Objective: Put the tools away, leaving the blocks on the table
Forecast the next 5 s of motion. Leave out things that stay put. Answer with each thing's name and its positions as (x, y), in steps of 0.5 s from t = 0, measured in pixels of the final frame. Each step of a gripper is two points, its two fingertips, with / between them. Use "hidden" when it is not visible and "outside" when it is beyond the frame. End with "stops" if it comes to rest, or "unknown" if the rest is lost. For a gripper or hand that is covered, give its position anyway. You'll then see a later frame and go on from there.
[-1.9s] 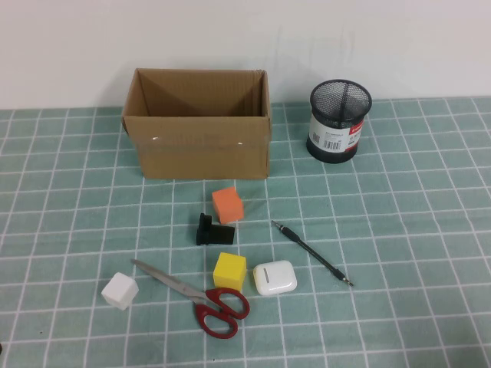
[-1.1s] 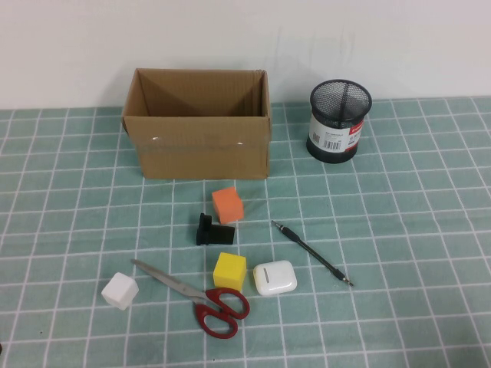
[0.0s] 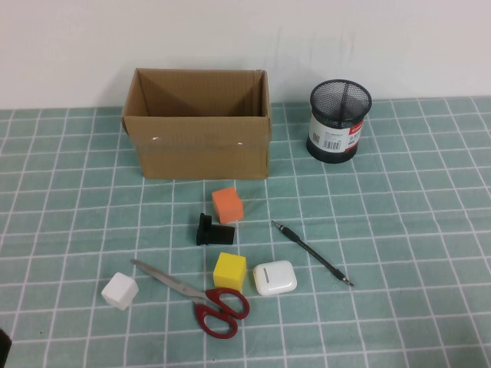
red-handled scissors: (196, 297) (196, 297) (196, 297) (196, 297) (196, 297) (196, 297) (196, 297) (196, 297) (196, 299) (203, 180) (211, 93)
robot's left gripper: outside outside (52, 322)/(52, 322) (115, 265)/(115, 265) (156, 261)/(156, 261) (178, 277)/(167, 303) (185, 283)/(172, 306) (190, 278)/(178, 298) (183, 292)/(180, 299) (177, 203)/(176, 210) (198, 66)/(199, 73)

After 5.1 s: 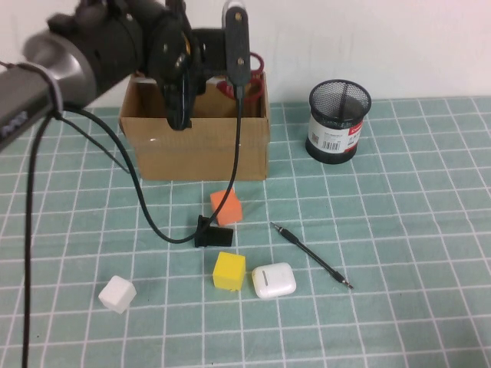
red-handled scissors: (213, 79) (212, 95) hidden hidden hidden hidden hidden hidden hidden hidden hidden
robot's left gripper: (200, 74)/(200, 81) (200, 86)/(200, 93) (198, 80)/(197, 100) (205, 57)/(209, 77) (202, 128)/(202, 128) (133, 224)/(133, 224) (120, 231)/(120, 231) outside outside outside outside

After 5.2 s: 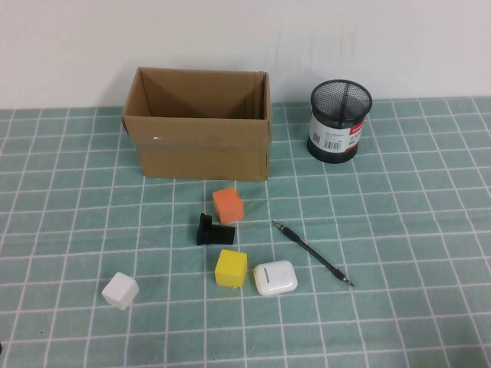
thin black screwdriver: (312, 253) (312, 253) (312, 253) (312, 253) (312, 253) (312, 253) (312, 253) (312, 253) (314, 254) (359, 167) (405, 80)
robot's right gripper: outside outside outside (398, 208)/(398, 208) (306, 194)/(307, 193) (282, 197)/(298, 184) (287, 200)/(298, 190) (287, 206)/(297, 197) (294, 187)/(295, 187) (422, 59)/(423, 58) outside

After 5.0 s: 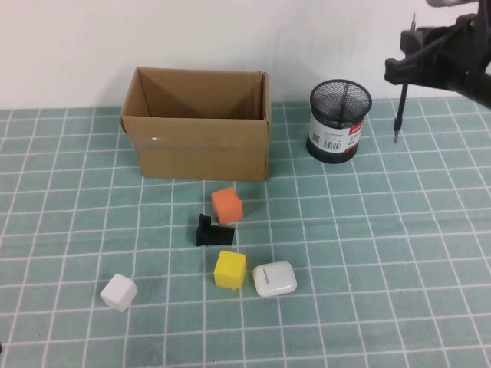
thin black screwdriver: (405, 80) (357, 71) (333, 96) (322, 107) (327, 114) (332, 120) (335, 124) stops

